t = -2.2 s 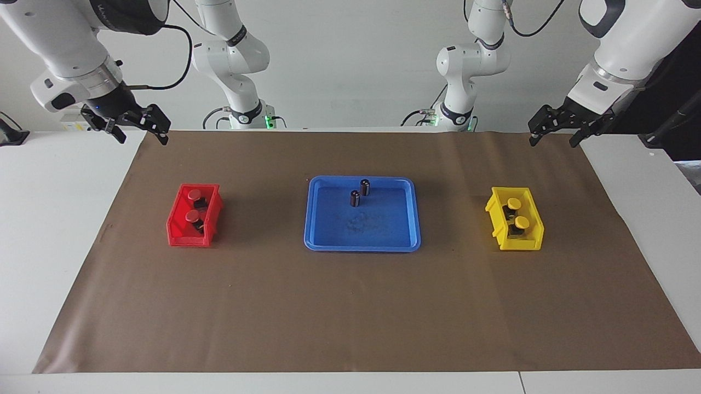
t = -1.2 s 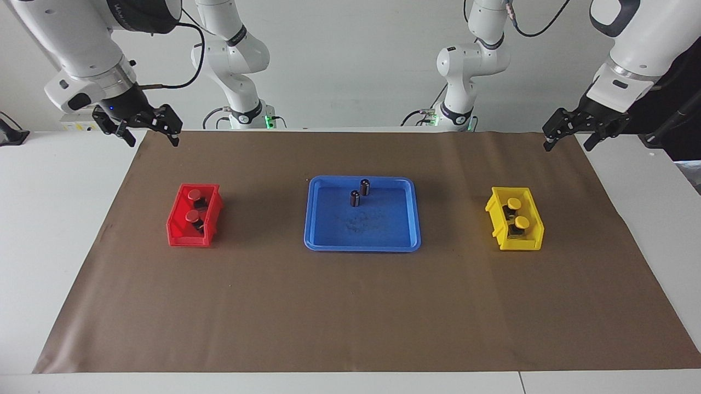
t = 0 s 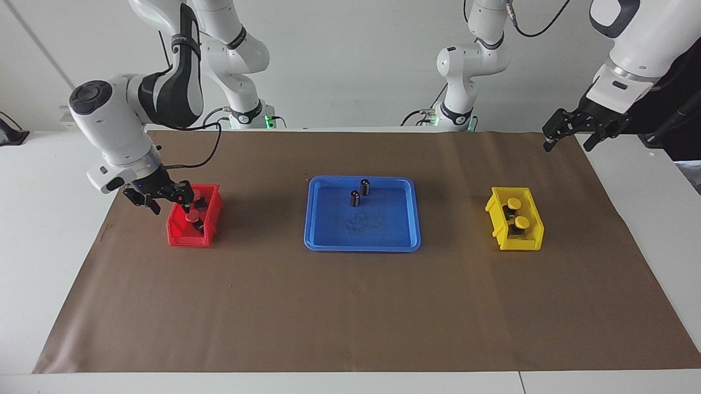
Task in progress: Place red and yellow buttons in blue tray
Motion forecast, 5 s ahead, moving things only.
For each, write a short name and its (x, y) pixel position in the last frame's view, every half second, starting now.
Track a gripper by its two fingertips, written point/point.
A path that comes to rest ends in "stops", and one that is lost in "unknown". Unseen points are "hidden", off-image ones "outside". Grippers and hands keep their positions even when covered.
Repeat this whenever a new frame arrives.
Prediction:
red button: (195, 221) (195, 221) (195, 221) (195, 221) (195, 221) (190, 215) (223, 206) (332, 213) (350, 216) (355, 219) (355, 219)
yellow button: (518, 227) (518, 227) (518, 227) (518, 227) (518, 227) (518, 227) (518, 227) (519, 227) (523, 224) (522, 221) (490, 214)
robot's left gripper: (550, 149)/(587, 148) (550, 149)/(587, 148) (537, 134)/(573, 134) (551, 164)/(586, 160) (528, 198)/(556, 195) (519, 217)/(541, 214) (515, 223)/(535, 221) (515, 224)/(528, 222) (516, 224)/(528, 222) (534, 210)/(547, 208) (487, 212)/(500, 208)
robot's right gripper: (159, 212)/(187, 211) (170, 219)/(191, 218) (178, 217)/(197, 216) (180, 218)/(200, 217) (183, 219)/(201, 218) (182, 217)/(196, 215) (200, 204)/(216, 203) (330, 208)/(344, 209) (349, 214)/(362, 216) (338, 212)/(366, 216) (215, 197)/(250, 198)

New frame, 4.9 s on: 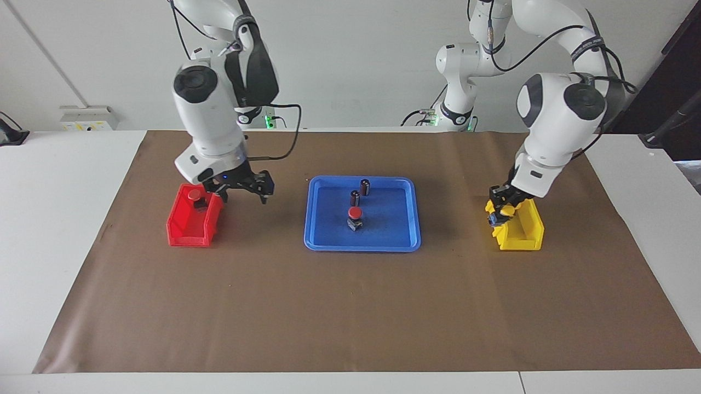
red button: (197, 199) (197, 199) (197, 199) (197, 199) (197, 199) (197, 199) (205, 196) (271, 204) (323, 218) (324, 222) (323, 224)
yellow button: (502, 214) (412, 213) (385, 218) stops
robot's left gripper: (500, 210)/(514, 207) (404, 210)/(416, 206) (374, 216)/(386, 213) (383, 208)/(403, 201) (489, 190)/(522, 183) (552, 178)/(586, 176) (528, 203)/(555, 202) (517, 207)/(538, 206) (509, 207)/(528, 205) (511, 207)/(523, 205) (531, 199)/(544, 198)
robot's right gripper: (232, 201)/(267, 202) (172, 194)/(204, 189) (178, 199)/(202, 196) (184, 199)/(206, 197) (186, 199)/(207, 196) (189, 198)/(206, 195) (182, 189)/(196, 187) (272, 199)/(286, 199) (317, 217)/(330, 218) (317, 217)/(330, 218) (307, 216)/(334, 217)

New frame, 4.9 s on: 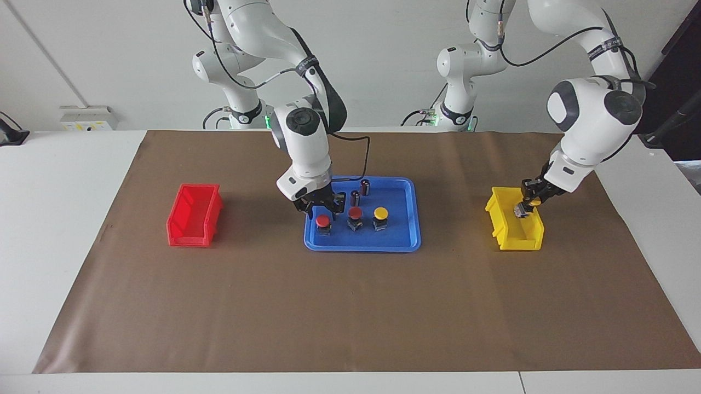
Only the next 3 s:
yellow button: (528, 207) (447, 207) (415, 214) (406, 219) stops
robot's left gripper: (528, 203)/(541, 201) (447, 204)/(460, 201) (404, 209)/(416, 206) (402, 217)/(416, 213) (424, 202)/(454, 196) (514, 194)/(547, 188) (540, 161)/(577, 158)
robot's right gripper: (312, 218)/(333, 219) (238, 194)/(272, 199) (144, 145)/(181, 149) (112, 138)/(148, 141) (117, 138)/(154, 140) (130, 140)/(169, 141) (128, 140)/(167, 141)

